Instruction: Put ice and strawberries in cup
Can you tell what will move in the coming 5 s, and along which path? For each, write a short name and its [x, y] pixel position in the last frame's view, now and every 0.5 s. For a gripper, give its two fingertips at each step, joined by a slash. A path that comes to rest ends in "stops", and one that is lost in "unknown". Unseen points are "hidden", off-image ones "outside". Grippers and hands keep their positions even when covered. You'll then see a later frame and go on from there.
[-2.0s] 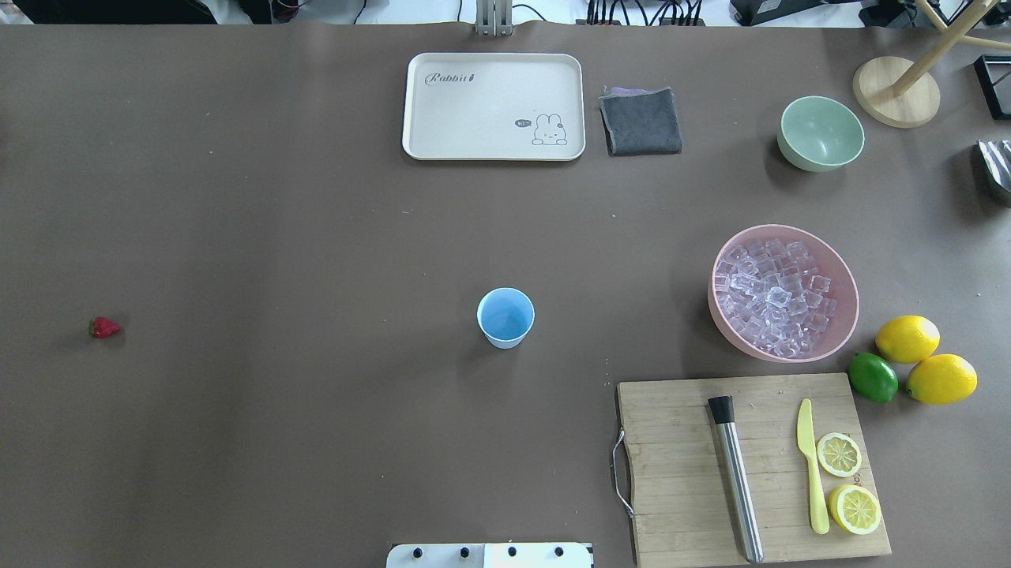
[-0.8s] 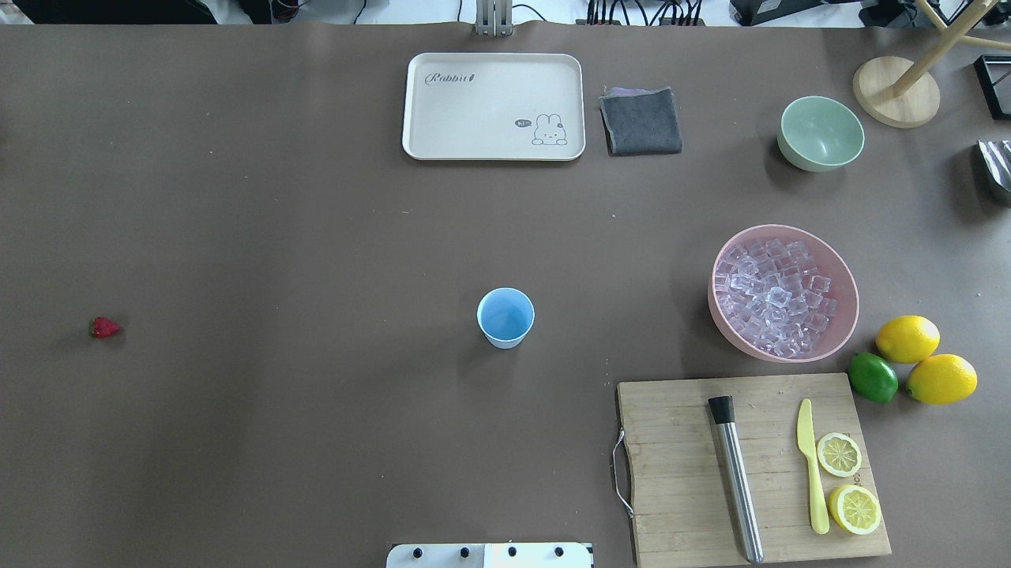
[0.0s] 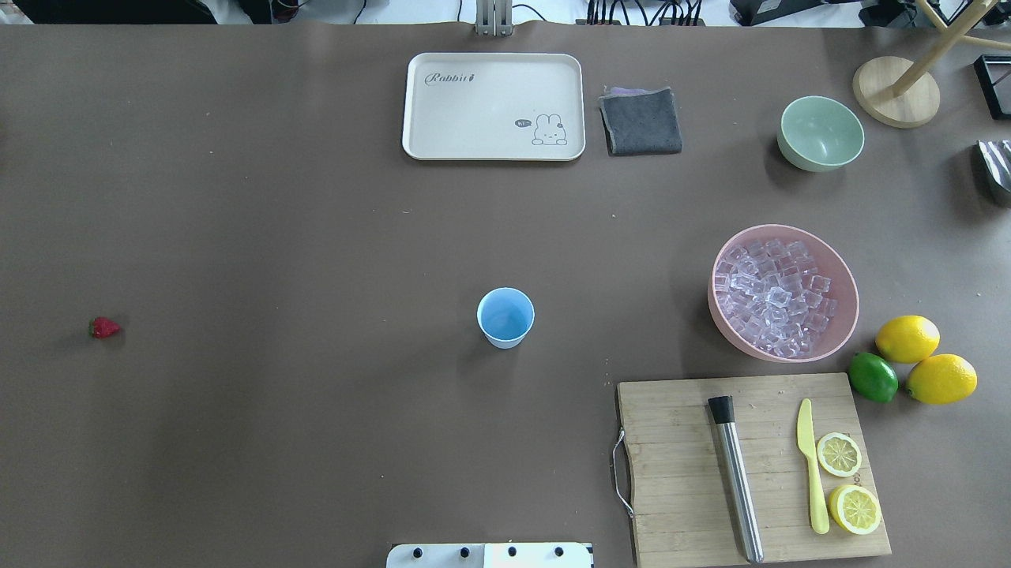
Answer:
clear ice cube: [768, 295] [768, 295] [768, 295] [768, 295] [768, 295] hidden hidden hidden [765, 296] [705, 283] [633, 270]
robot's right gripper: outside outside [900, 203]/[967, 204] [792, 251]/[855, 255] [760, 285]/[819, 288] [758, 297]/[813, 298] [758, 305]/[808, 305] [763, 308]/[802, 308] [764, 301]/[782, 301] [736, 271]/[754, 271] [631, 249]/[650, 251]

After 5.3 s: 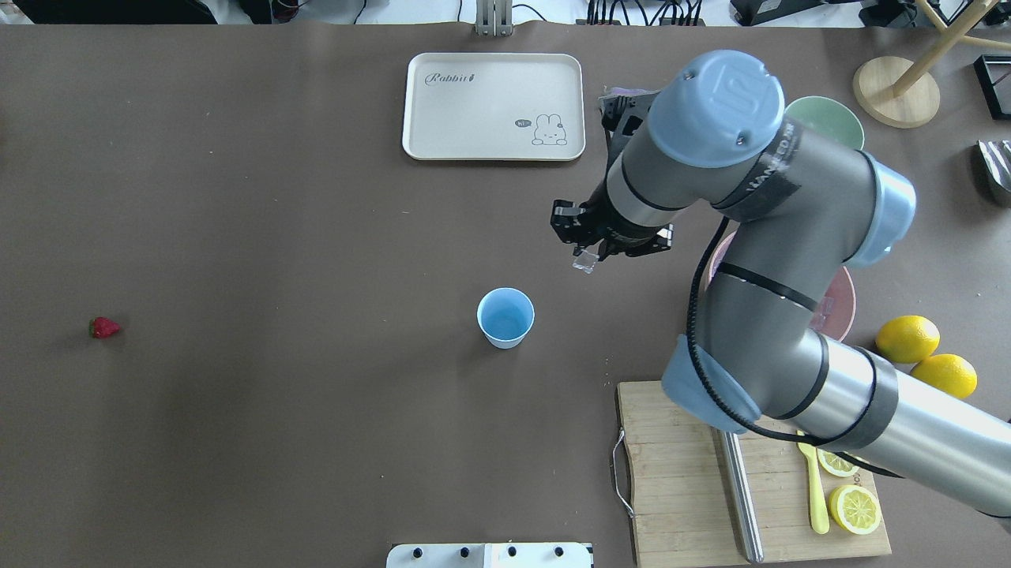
clear ice cube: [584, 260] [515, 290] [507, 316] stops
robot's right gripper: [552, 256]/[572, 261] [507, 278]/[527, 282] [494, 276]/[542, 285] [528, 248]/[595, 256] [653, 219]/[717, 214] [724, 237]/[781, 229] [762, 262]/[807, 258] [734, 288]/[775, 285] [729, 292]/[766, 289] [733, 290]/[771, 286] [742, 286]/[779, 281]

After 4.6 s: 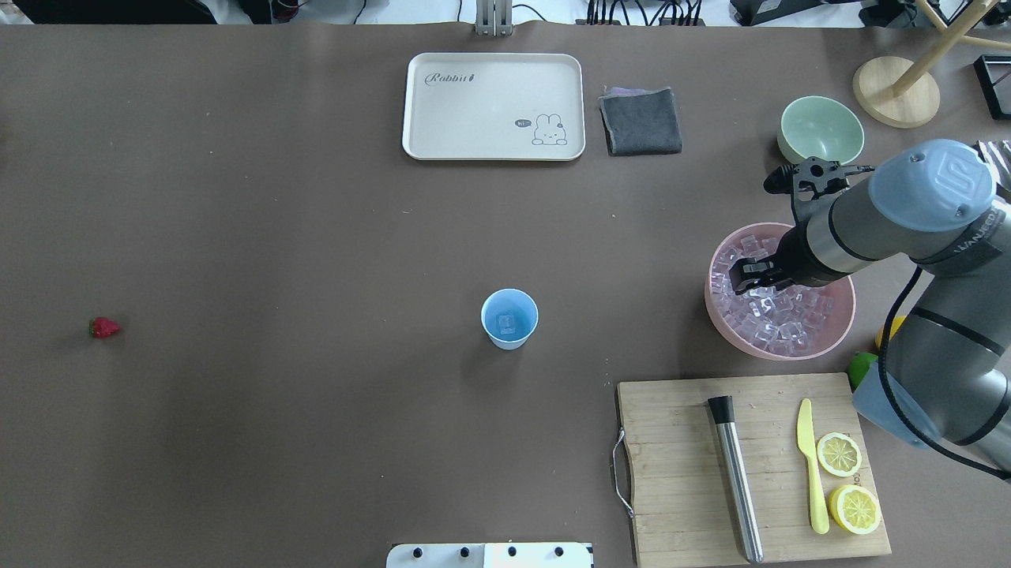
clear ice cube: [744, 287] [748, 286] [748, 285] [675, 269] [602, 254] [539, 264] [515, 300] [509, 319] stops
robot's right gripper: [736, 288]/[773, 284] [742, 286]/[779, 281] [748, 288]/[769, 285] [730, 268]/[747, 266] [623, 239]/[641, 241] [522, 266]/[540, 269] [507, 291]/[526, 294] [500, 280]/[565, 288] [606, 260]/[669, 260] [716, 260]/[775, 259] [777, 270]/[830, 274]

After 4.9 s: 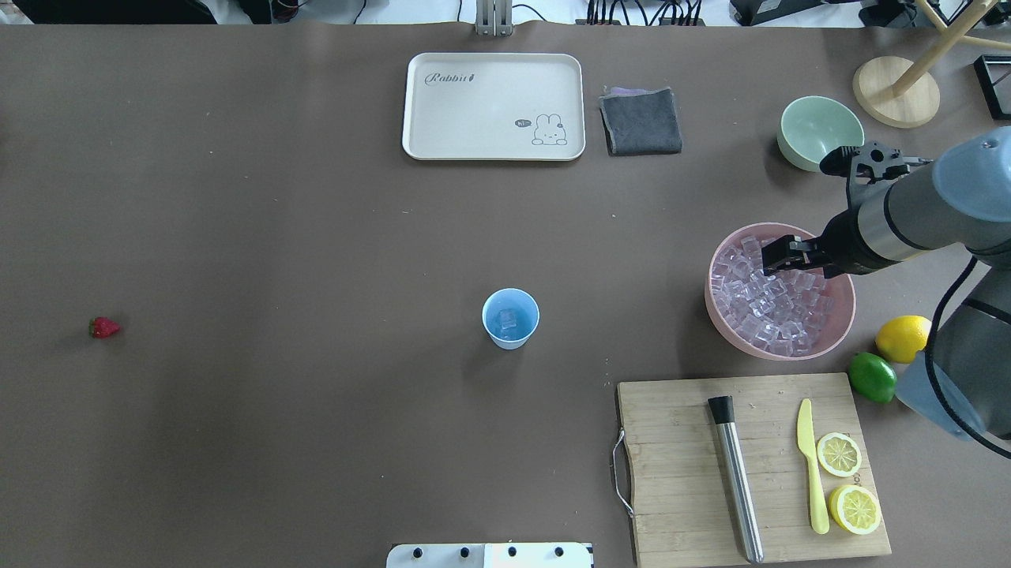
robot's right gripper: [774, 270]/[829, 273] [773, 272]/[818, 276] [737, 323]/[778, 319] [754, 328]/[789, 320] [764, 319]/[795, 311] [777, 320]/[810, 311] [778, 321]/[811, 312] [763, 321]/[795, 315] [753, 332]/[785, 326] [752, 344]/[777, 338] [758, 327]/[779, 322]

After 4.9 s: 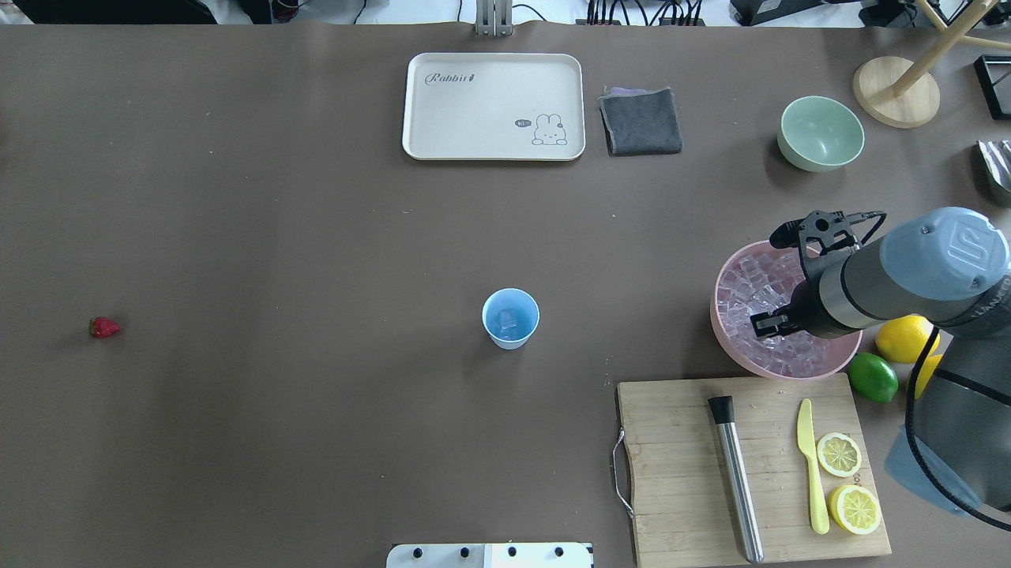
clear ice cube: [760, 333] [719, 282] [614, 257] [533, 263] [513, 297] [507, 319] stops
robot's left gripper: outside outside outside outside outside outside outside outside [1, 250]/[50, 260] [32, 286]/[81, 295] [60, 300]/[112, 310]
robot's right gripper: [757, 332]/[777, 327] [713, 282]/[735, 279] [604, 247]/[627, 248] [513, 261]/[536, 263] [503, 280]/[526, 282] [483, 274]/[543, 278] [559, 220]/[626, 220] [770, 156]/[834, 140] [997, 163]/outside outside outside

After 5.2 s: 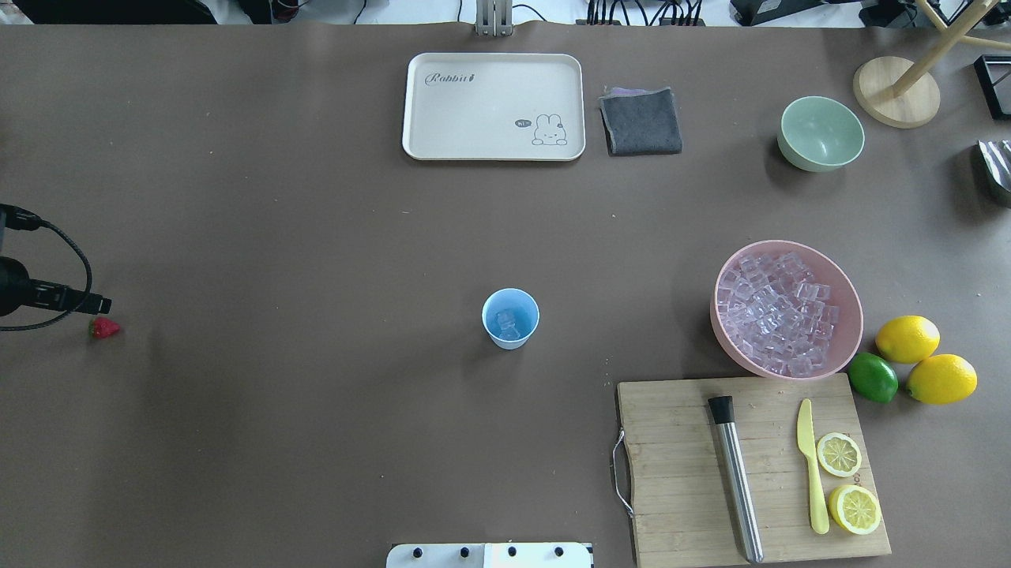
red strawberry: [104, 328] [104, 328] [104, 328] [106, 330] [168, 319] [266, 300] [359, 283] [412, 292] [465, 300] [503, 307] [506, 311]
robot's left gripper: [68, 305]/[119, 317] [82, 313]/[131, 327] [92, 323]/[118, 331] [95, 325]/[118, 333] [119, 318]/[135, 324] [227, 274]/[242, 274] [355, 283]/[371, 280] [462, 322]/[480, 318] [500, 316]/[519, 312] [486, 302]/[510, 296] [468, 306]/[520, 294]

